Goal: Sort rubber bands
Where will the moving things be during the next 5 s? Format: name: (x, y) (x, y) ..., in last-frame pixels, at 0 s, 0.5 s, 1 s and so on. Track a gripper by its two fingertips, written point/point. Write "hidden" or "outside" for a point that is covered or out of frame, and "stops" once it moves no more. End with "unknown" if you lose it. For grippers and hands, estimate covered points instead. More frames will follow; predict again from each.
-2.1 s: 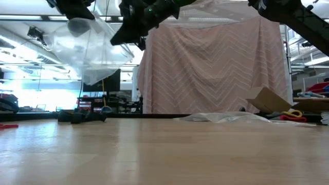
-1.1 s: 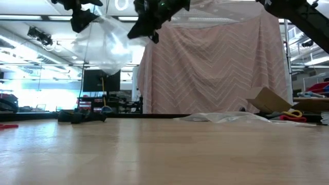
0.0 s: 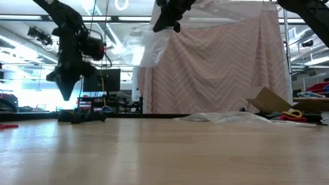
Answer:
clear plastic bag: (144, 45) (159, 33) (170, 24) (172, 21) (175, 18) (176, 17) (174, 17) (173, 16) stops
black rubber band: (88, 118) (97, 118) (113, 119) (141, 120) (168, 121) (179, 122) stops
black rubber band: (80, 118) (91, 119) (101, 119) (109, 119) (118, 119) (121, 119) (128, 119) (135, 120) stops
black rubber band: (75, 116) (88, 117) (97, 117) (100, 117) (103, 118) (104, 118) (124, 115) (145, 113) stops
black rubber band: (85, 116) (95, 117) (105, 117) (115, 117) (125, 117) (129, 117) (145, 117) (162, 117) stops
robot's left gripper: (66, 100)/(66, 100) (67, 121)/(68, 121) (136, 114)/(136, 114) (148, 96)/(148, 96) (98, 107)/(98, 107) (80, 118)/(80, 118) (128, 121)/(128, 121) (172, 89)/(172, 89) (94, 80)/(94, 80) (23, 85)/(23, 76) outside
robot's right gripper: (155, 30)/(155, 30) (170, 17)/(170, 17) (181, 7)/(181, 7) (183, 1)/(183, 1) (186, 1)/(186, 1) (185, 1)/(185, 1) (183, 2)/(183, 2) stops

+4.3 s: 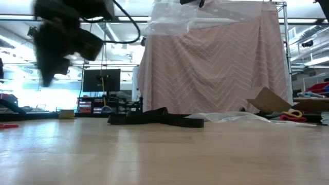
red rubber band: (7, 126) (8, 126) (9, 126) (23, 126) (147, 103) (59, 126) (47, 137) (35, 148) (23, 158) stops
red rubber band: (4, 126) (5, 126) (6, 126) (19, 126) (141, 103) (18, 117) (22, 124) (27, 131) (31, 138) stops
robot's left gripper: (46, 87)/(47, 84) (3, 107)/(2, 98) outside (47, 124)/(47, 124) (143, 72)/(143, 72) (57, 38)/(57, 37) (9, 105)/(9, 98) outside outside (26, 30)/(26, 30) (23, 2)/(22, 2)

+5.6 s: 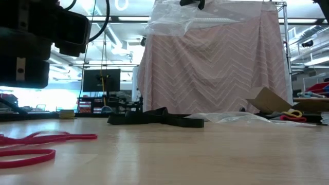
clear plastic bag: (171, 16) (169, 15) (167, 17) (160, 24) (153, 25) (149, 25) (145, 24) (146, 26) stops
robot's left gripper: (21, 37)/outside (110, 21)/(110, 20) (134, 42)/(134, 42) (131, 29)/(131, 28) (130, 23)/(128, 15) (131, 23)/(130, 13) (134, 16)/(132, 6) (129, 22)/(127, 11) (132, 21)/(129, 8) (133, 18)/(129, 4) (130, 18)/(126, 5)
robot's right gripper: (181, 4)/(181, 4) (181, 0)/(181, 0) (181, 2)/(181, 2) (172, 12)/(172, 12) (166, 9)/(166, 9) (158, 12)/(158, 12) stops

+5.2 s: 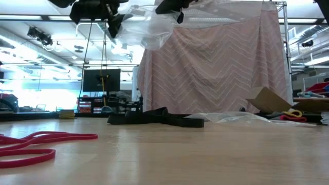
clear plastic bag: (147, 27) (147, 26) (147, 26) (146, 26) (146, 30) (144, 36) (138, 34) (134, 38) (128, 42) (128, 48) (134, 56)
robot's left gripper: (133, 15)/(129, 1) (136, 13)/(133, 3) (137, 11)/(136, 6) (137, 10)/(136, 10) (136, 17)/(135, 17) (136, 16)/(136, 16) (137, 17)/(137, 17) (150, 22)/(150, 22) (144, 30)/(144, 30) (145, 30)/(145, 30) (142, 34)/(142, 34)
robot's right gripper: (157, 12)/(157, 12) (157, 12)/(157, 12) (157, 12)/(157, 12) (156, 10)/(156, 10) (155, 3)/(155, 6) (156, 19)/(156, 19) (147, 19)/(147, 23) (140, 25)/(142, 38) (139, 21)/(139, 32) (138, 24)/(138, 33) (145, 31)/(146, 40)

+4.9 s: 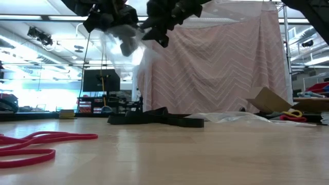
clear plastic bag: (129, 51) (131, 68) (113, 69) (101, 56) (102, 55) (106, 52) (115, 45) (123, 37) (129, 41) (134, 51) (138, 61)
black rubber band: (147, 114) (147, 114) (147, 114) (147, 114) (147, 114) (149, 113) (165, 94) (181, 74) (183, 56) (178, 40) (173, 23)
black rubber band: (162, 117) (162, 117) (162, 117) (162, 117) (162, 117) (163, 116) (180, 95) (198, 75) (200, 79) (196, 95) (191, 111)
robot's left gripper: (144, 32)/(144, 32) (133, 45)/(133, 45) (113, 43)/(113, 43) (103, 28)/(103, 28) (103, 28)/(103, 28) (109, 23)/(109, 23) (119, 9)/(119, 9) (120, 10)/(120, 10) (120, 12)/(120, 12) (120, 22)/(120, 22) (131, 33)/(131, 33)
robot's right gripper: (143, 29)/(143, 38) (147, 29)/(147, 39) (158, 50)/(159, 58) (157, 88)/(160, 94) (160, 100)/(163, 105) (164, 111)/(168, 115) (165, 92)/(165, 92) (189, 53)/(189, 53) (186, 55)/(187, 55) (176, 39)/(176, 39) (172, 15)/(172, 15)

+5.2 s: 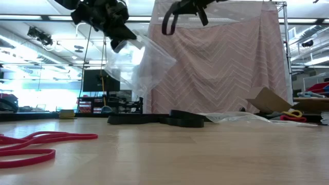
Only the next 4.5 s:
clear plastic bag: (140, 64) (152, 59) (154, 57) (158, 54) (160, 52) (156, 55) (155, 59) (159, 64) (159, 74) (158, 79)
black rubber band: (171, 18) (173, 22) (172, 20) (175, 19) (175, 19) (164, 16) (172, 19) (173, 25) (173, 36) (173, 43)
robot's left gripper: (136, 38)/(136, 38) (148, 31)/(148, 31) (147, 34)/(147, 34) (149, 31)/(149, 31) (152, 25)/(152, 25) (148, 33)/(148, 33) (147, 32)/(147, 32) (152, 37)/(152, 37) (157, 57)/(157, 57) (158, 58)/(158, 58)
robot's right gripper: (173, 12)/(173, 12) (171, 17)/(171, 17) (170, 7)/(170, 7) (169, 7)/(169, 7) (173, 14)/(173, 14) (169, 6)/(169, 6) (169, 6)/(169, 6) (172, 12)/(172, 12) (170, 29)/(170, 29) (171, 32)/(171, 32)

